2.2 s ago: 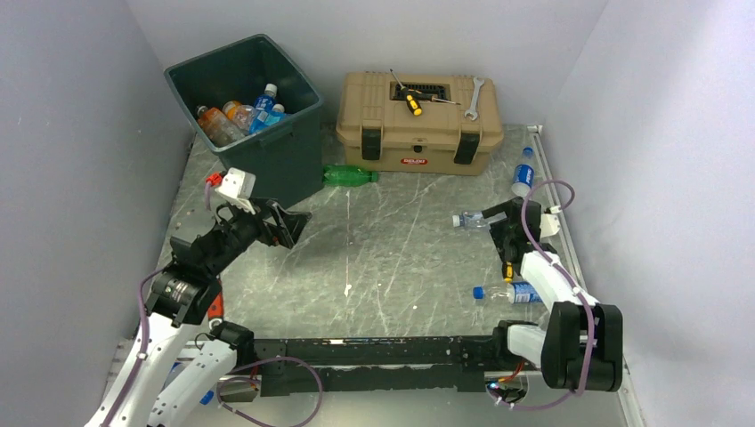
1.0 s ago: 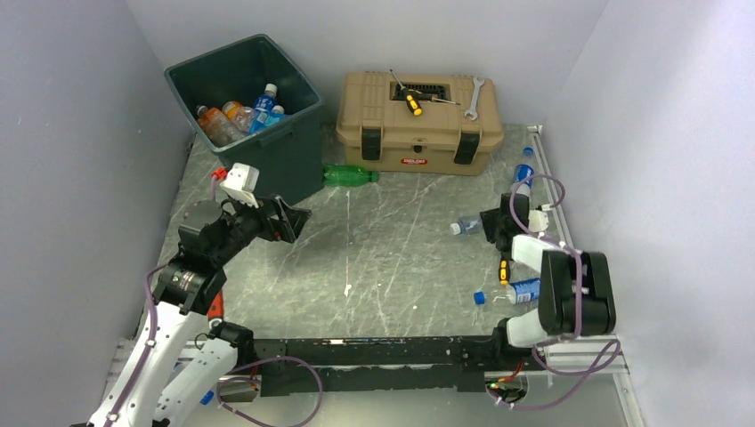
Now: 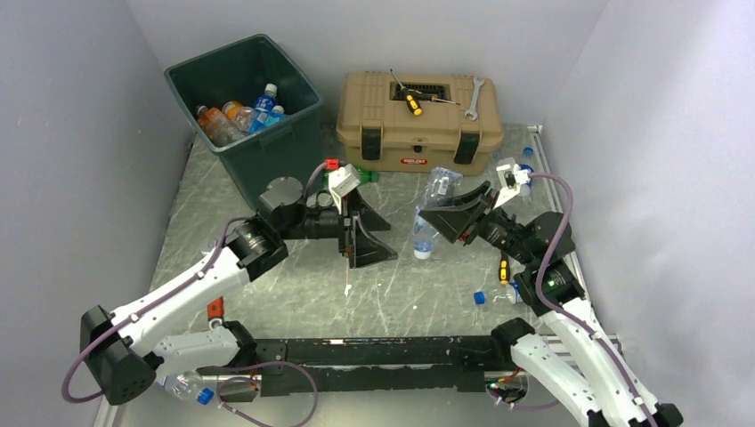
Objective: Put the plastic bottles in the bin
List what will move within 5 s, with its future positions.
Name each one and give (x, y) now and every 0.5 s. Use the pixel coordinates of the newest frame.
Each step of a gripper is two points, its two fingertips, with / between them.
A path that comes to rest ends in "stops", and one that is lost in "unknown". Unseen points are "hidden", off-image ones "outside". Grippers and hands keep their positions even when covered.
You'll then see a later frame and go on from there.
clear bottle with white cap: (433, 211) (420, 210) (418, 206) (415, 203) (383, 171) (290, 90) (212, 40) (239, 72) (263, 100) stops
robot's left gripper: (390, 226)/(397, 253) (404, 227)/(411, 254) (410, 232)/(414, 253) (411, 237)/(413, 250) (395, 223)/(400, 237) (276, 108)/(298, 113) (219, 82)/(237, 79) (250, 92)/(267, 90) (239, 86)/(277, 84) (275, 166)/(308, 188) (271, 189)/(304, 201)
robot's right gripper: (420, 209)/(425, 203) (409, 213)/(412, 205) (408, 208)/(409, 200) (408, 208)/(409, 200) (415, 209)/(426, 186) (462, 209)/(491, 197) (453, 229)/(482, 226) (443, 238)/(471, 237) (449, 233)/(478, 234) (471, 209)/(503, 222) (516, 166)/(542, 194)

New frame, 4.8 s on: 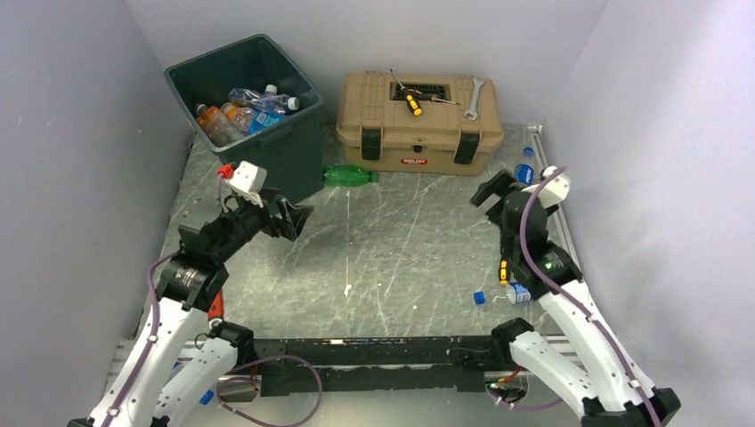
blue-label bottle with blue cap: (524, 173) (524, 173) (524, 173) (524, 173) (524, 173) (513, 151) (503, 128) (410, 167) (385, 198) (376, 210) (361, 183)
robot's left gripper: (280, 191)/(311, 206) (263, 189)/(297, 196) (265, 191)/(299, 198) (269, 193)/(303, 203) (271, 193)/(305, 204) (273, 193)/(306, 204) (259, 191)/(294, 197) (300, 176)/(325, 193) (343, 165)/(354, 185) (368, 176)/(372, 187) (364, 171)/(369, 181)
robot's right gripper: (484, 184)/(515, 205) (557, 170)/(570, 203) (541, 187)/(556, 216) (529, 174)/(549, 197) (512, 179)/(535, 197) (510, 186)/(524, 196) (519, 143)/(535, 155) (402, 202)/(414, 191) (382, 241)/(392, 227) (375, 242)/(384, 227) (371, 250)/(388, 224)

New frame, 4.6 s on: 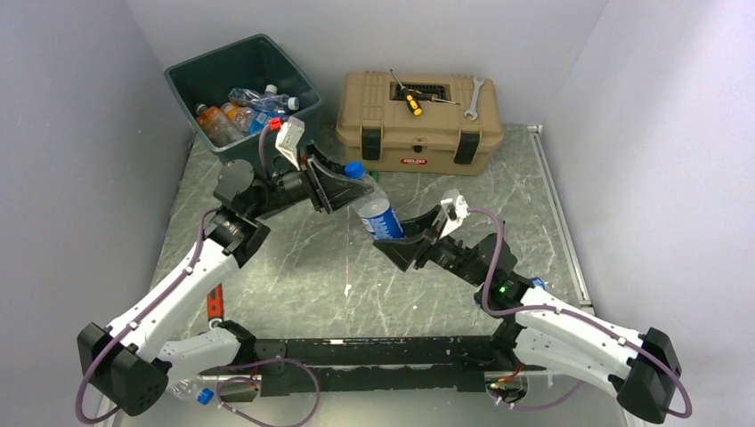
blue-label bottle with blue cap: (375, 209) (355, 172) (300, 103) (258, 115) (262, 111) (260, 112) (252, 117) (244, 121) stops
robot's left gripper: (369, 177)/(372, 186) (357, 161)/(364, 172) (258, 51)/(282, 64) (233, 35)/(253, 38) (227, 54)/(259, 58) (230, 61)/(243, 63) (205, 55)/(220, 57) (208, 46)/(254, 57) (194, 58)/(241, 65) (259, 117)/(259, 117) (236, 127)/(236, 127)
robot's right gripper: (374, 241)/(384, 226) (374, 248)/(392, 222) (429, 239)/(451, 210) (417, 247)/(443, 227) (415, 253)/(441, 235) (415, 253)/(441, 235) (414, 253)/(441, 235) (415, 253)/(441, 235) (409, 246)/(438, 233) (405, 239)/(435, 231) (406, 239)/(437, 230)

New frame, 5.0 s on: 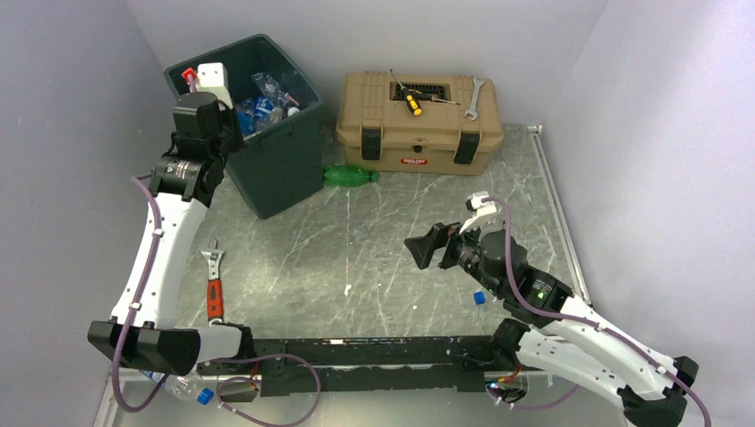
robot's left gripper: (232, 126)/(232, 126) (200, 99)/(244, 94) (188, 111)/(234, 105) (201, 117)/(242, 107) (206, 125)/(231, 117) (217, 105)/(217, 105) (193, 85)/(235, 73) (204, 117)/(232, 110) (209, 126)/(233, 120) (218, 113)/(224, 111) (210, 83)/(214, 82)

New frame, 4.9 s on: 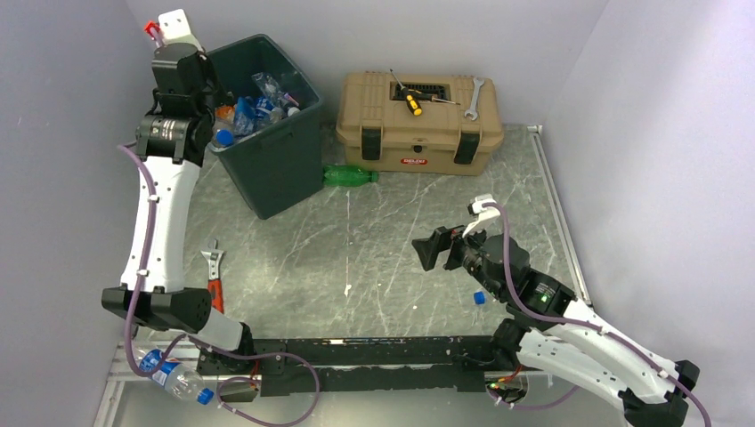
blue-label bottle with blue cap: (513, 293) (513, 293) (513, 293) (513, 293) (513, 293) (518, 297) (523, 304) (524, 305) (521, 302) (474, 244) (410, 293)
robot's left gripper: (211, 81)/(211, 81) (216, 106)/(257, 103) (267, 145)/(297, 158) (384, 228)/(400, 257) (452, 251)/(454, 282) (486, 270)/(483, 298) (490, 276)/(487, 305) (493, 290)/(489, 311) (490, 293)/(489, 304) (444, 242)/(445, 255) (363, 275)/(359, 292)
robot's right gripper: (414, 240)/(446, 230) (414, 232)/(449, 228) (469, 216)/(498, 235) (514, 210)/(538, 240) (504, 208)/(527, 227) (502, 215)/(526, 229) (497, 217)/(521, 230) (495, 217)/(520, 231) (494, 219)/(518, 233) (496, 200)/(528, 203) (445, 238)/(463, 199)

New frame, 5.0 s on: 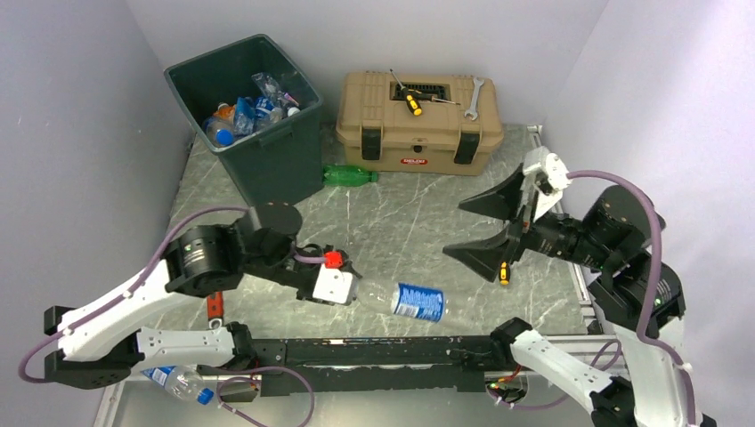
blue-label bottle with blue cap: (403, 298) (393, 315) (387, 299) (395, 285) (386, 212) (338, 75) (317, 55) (303, 50) (305, 65) (356, 114) (423, 183)
robot's left gripper: (362, 281)/(357, 297) (354, 291)/(348, 306) (357, 279)/(351, 293) (362, 271)/(357, 285) (292, 213)/(315, 257) (259, 215)/(295, 241) (261, 221)/(296, 247) (273, 222)/(307, 249) (277, 221)/(310, 247) (303, 162)/(339, 194) (381, 137)/(409, 168)
robot's right gripper: (442, 244)/(457, 203) (412, 304)/(418, 273) (383, 324)/(394, 289) (385, 304)/(393, 285) (378, 222)/(394, 206) (314, 80)/(332, 72) (291, 57)/(303, 49) (279, 50)/(291, 41) (275, 57)/(287, 47) (351, 120)/(364, 105) (397, 203)/(408, 188)

